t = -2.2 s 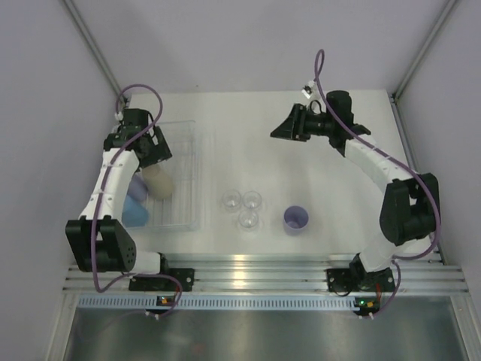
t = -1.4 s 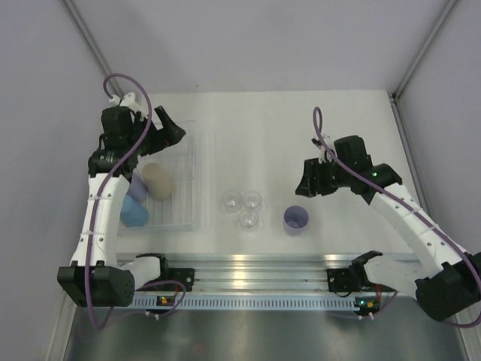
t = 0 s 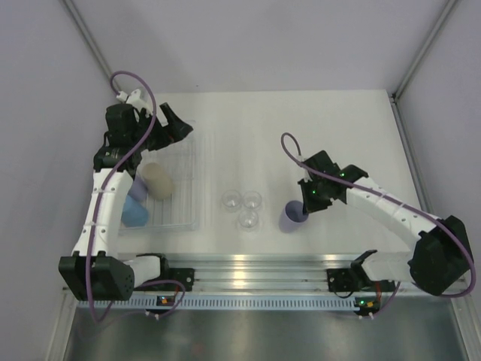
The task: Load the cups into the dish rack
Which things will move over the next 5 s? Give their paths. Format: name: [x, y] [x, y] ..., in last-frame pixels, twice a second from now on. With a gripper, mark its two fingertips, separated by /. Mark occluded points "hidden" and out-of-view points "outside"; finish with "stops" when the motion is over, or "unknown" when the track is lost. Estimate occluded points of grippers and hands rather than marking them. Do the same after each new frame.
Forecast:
purple plastic cup: [293, 216] [283, 171] [245, 150] [222, 129] [219, 122] [219, 121] [220, 123] [221, 123] [224, 123] [222, 122] [193, 127]
robot's left gripper: [170, 136]/[191, 127] [169, 135]/[190, 127] [171, 141]/[191, 132] [183, 143]/[198, 135] [188, 135]/[199, 128] [191, 128]/[201, 121] [206, 127]/[214, 121] [215, 126]/[223, 120] [216, 123]/[222, 118] [212, 121]/[219, 116] [178, 127]/[190, 121]
robot's right gripper: [305, 211]/[305, 211] [295, 166]/[296, 166] [257, 147]/[258, 147] [234, 129]/[234, 130] [230, 125]/[231, 125] [229, 124]/[229, 124] [230, 126]/[230, 126] [230, 125]/[230, 125] [231, 127]/[231, 127] [229, 127]/[230, 129] [233, 129]/[234, 132]

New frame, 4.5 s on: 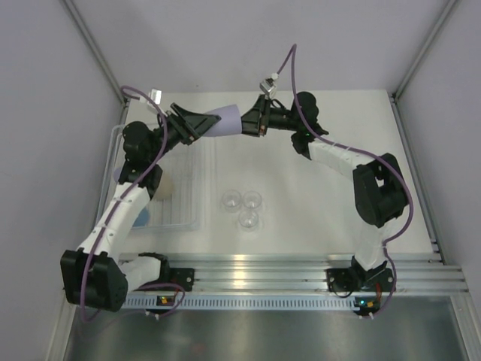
purple plastic cup: [222, 122] [190, 127] [177, 166] [161, 190] [155, 199] [156, 204] [156, 206] [160, 209] [164, 212] stops
robot's left gripper: [211, 121]/[218, 116] [175, 128]/[187, 122] [158, 167]/[176, 160] [141, 194]/[161, 184] [138, 199]/[159, 189] [141, 202]/[162, 193] [140, 204]/[161, 195] [140, 205]/[162, 195] [141, 205]/[165, 194] [141, 195]/[166, 185] [132, 165]/[159, 153]
robot's right gripper: [229, 127]/[230, 129] [234, 129]/[235, 132] [242, 124]/[243, 127] [242, 124]/[242, 127] [246, 124]/[246, 127] [250, 121]/[250, 124] [253, 119]/[252, 122] [253, 118]/[253, 122] [254, 120]/[253, 123] [254, 122]/[254, 125] [260, 138]/[264, 139]

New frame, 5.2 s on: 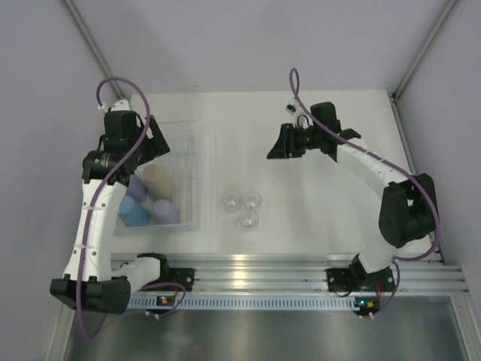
small clear cup: [253, 201] [253, 201] [253, 201] [256, 196] [268, 180] [260, 149] [243, 123] [238, 117] [239, 118] [240, 119] [219, 106]
robot's left gripper: [136, 156]/[164, 145] [147, 141]/[174, 132] [147, 143]/[174, 134] [147, 143]/[174, 134] [151, 142]/[178, 133] [192, 132]/[208, 124] [215, 125]/[223, 118] [227, 125]/[234, 119] [233, 123]/[239, 116] [237, 121]/[240, 117] [215, 109]/[220, 104]
robot's right gripper: [267, 157]/[273, 156] [257, 190]/[264, 186] [255, 194]/[262, 190] [258, 194]/[259, 194] [267, 192]/[267, 192] [269, 148]/[270, 148] [250, 120]/[250, 120] [244, 119]/[244, 119] [241, 122]/[241, 122] [241, 122]/[241, 123] [244, 118]/[243, 126]

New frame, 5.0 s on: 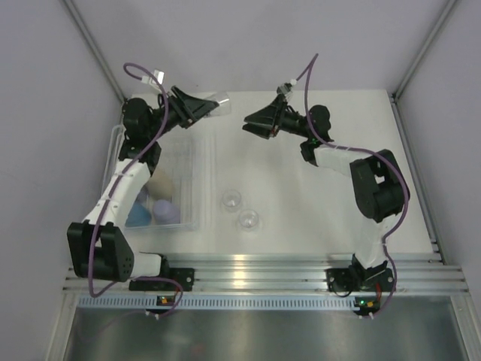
small clear cup: [217, 105] [159, 117] [140, 125] [138, 135] [138, 140] [137, 141] [137, 141] hidden [137, 141] [137, 141] hidden
robot's left gripper: [210, 107]/[215, 102] [142, 113]/[155, 106] [128, 130]/[142, 125] [131, 142]/[145, 138] [132, 148]/[145, 144] [125, 151]/[147, 144] [118, 146]/[142, 137] [125, 143]/[150, 131] [143, 161]/[167, 151] [144, 161]/[169, 151] [143, 150]/[167, 141]
robot's right gripper: [245, 119]/[243, 126] [250, 117]/[250, 124] [253, 119]/[253, 126] [256, 118]/[256, 125] [256, 120]/[256, 127] [257, 125]/[257, 132] [256, 141]/[264, 142] [244, 182]/[254, 177] [233, 193]/[242, 187] [238, 197]/[239, 196] [242, 190]/[242, 190]

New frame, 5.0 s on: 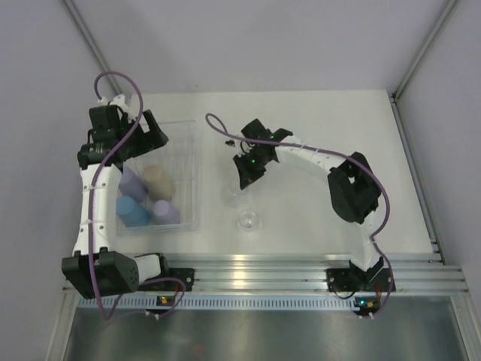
small clear cup: [234, 193] [241, 144] [224, 132] [225, 130] [227, 130] [226, 131] [200, 128] [166, 123] [158, 127] [160, 134] [161, 141]
robot's left gripper: [142, 148]/[167, 139] [181, 140]/[194, 129] [215, 136]/[225, 129] [225, 134]/[232, 129] [226, 133]/[232, 129] [224, 133]/[231, 129] [182, 125]/[191, 120] [153, 123]/[168, 116] [150, 130]/[165, 124] [152, 139]/[168, 135] [155, 146]/[170, 143]
robot's right gripper: [243, 187]/[243, 187] [246, 144]/[246, 144] [227, 135]/[227, 135] [227, 134]/[227, 134] [227, 134]/[227, 134] [228, 136]/[228, 140] [232, 146]/[233, 149] [239, 153]/[242, 155] [244, 151]/[246, 153] [247, 147]/[249, 149] [247, 147]/[249, 149]

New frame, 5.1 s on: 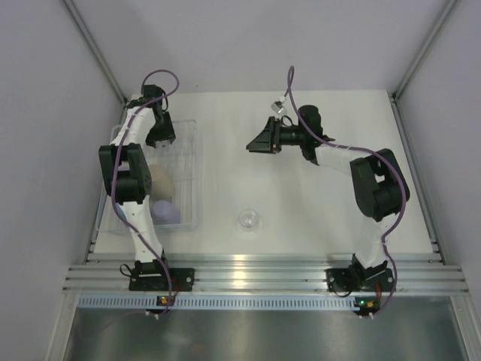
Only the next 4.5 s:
small clear cup: [162, 143] [164, 140] [169, 132] [180, 129] [211, 142] [222, 147] [222, 147] [223, 144] [225, 137] [226, 135]
robot's left gripper: [156, 147]/[170, 144] [156, 147]/[170, 144] [154, 134]/[168, 130] [177, 127]/[190, 125] [212, 149]/[218, 147] [219, 152]/[225, 151] [219, 153]/[225, 152] [219, 154]/[226, 153] [211, 154]/[225, 153] [205, 148]/[219, 145]
robot's right gripper: [247, 147]/[249, 149] [247, 147]/[250, 149] [247, 149]/[250, 151] [249, 122]/[252, 123] [240, 119]/[241, 119] [223, 128]/[223, 128] [226, 140]/[226, 140] [228, 142]/[228, 142] [230, 131]/[230, 131] [233, 129]/[233, 129]

